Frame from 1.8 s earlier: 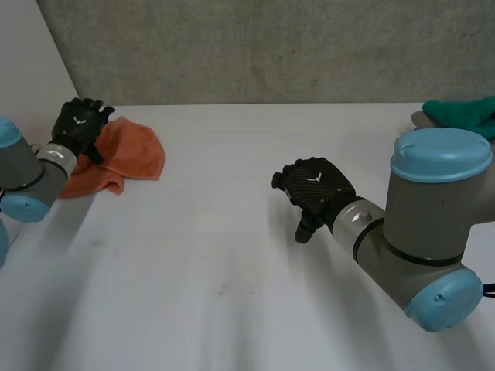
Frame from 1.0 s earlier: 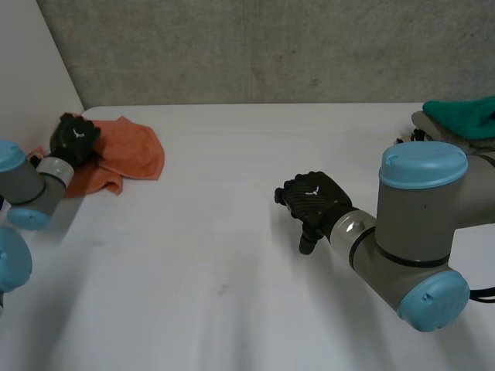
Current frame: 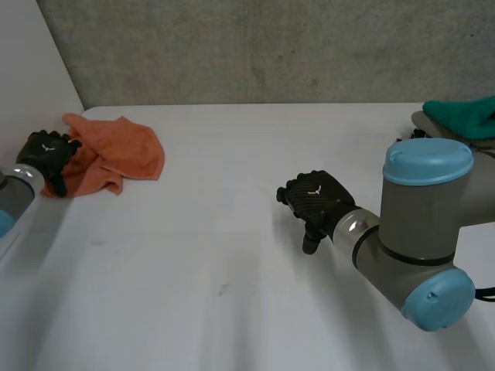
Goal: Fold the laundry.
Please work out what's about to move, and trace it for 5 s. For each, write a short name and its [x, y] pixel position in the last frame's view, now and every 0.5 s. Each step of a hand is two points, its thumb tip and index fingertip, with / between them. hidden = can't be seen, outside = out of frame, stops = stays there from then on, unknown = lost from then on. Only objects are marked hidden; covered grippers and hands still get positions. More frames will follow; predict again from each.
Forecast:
orange towel: [104, 156] [104, 156] [104, 157] [106, 151] [128, 134] [169, 177] [210, 220] [237, 228] [239, 206] [219, 143] [204, 65]
left robot hand: [62, 194]/[80, 144] [54, 186]/[72, 137] [66, 176]/[76, 141] [83, 146]/[87, 124] [116, 76]/[124, 54] [144, 136]/[156, 110] [172, 195]/[188, 165] [186, 200]/[203, 147] [195, 176]/[207, 119] [183, 131]/[191, 116] [133, 46]/[145, 33]
right robot hand: [309, 250]/[280, 198] [309, 253]/[280, 199] [310, 253]/[281, 200] [312, 250]/[284, 197] [319, 239]/[292, 187] [319, 251]/[292, 207] [319, 264]/[292, 227] [312, 223]/[291, 198] [292, 143]/[276, 128] [296, 90]/[278, 72] [324, 60]/[315, 35]

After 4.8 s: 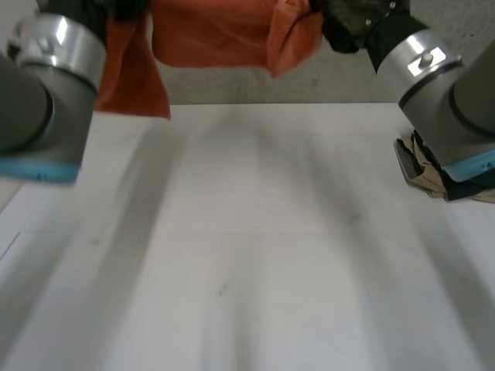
orange towel: [197, 39] [214, 104] [232, 169] [249, 234] [236, 164] [223, 95] [220, 63] [251, 160] [252, 173] [253, 208] [249, 201]
left robot hand: [133, 15]/[145, 5] [134, 93]/[146, 76] [134, 171]/[148, 147] [135, 250]/[150, 219] [99, 164]/[111, 141] [64, 77]/[72, 64] [50, 40]/[54, 31] [104, 166]/[106, 153] [96, 184]/[98, 170] [85, 216]/[97, 199] [68, 206]/[85, 187]
right robot hand: [325, 27]/[314, 8] [323, 109]/[316, 77] [321, 192]/[317, 146] [319, 274]/[319, 216] [351, 182]/[346, 139] [382, 91]/[374, 63] [401, 51]/[391, 36] [378, 192]/[371, 176] [387, 214]/[378, 187] [416, 230]/[394, 205] [437, 207]/[410, 183]

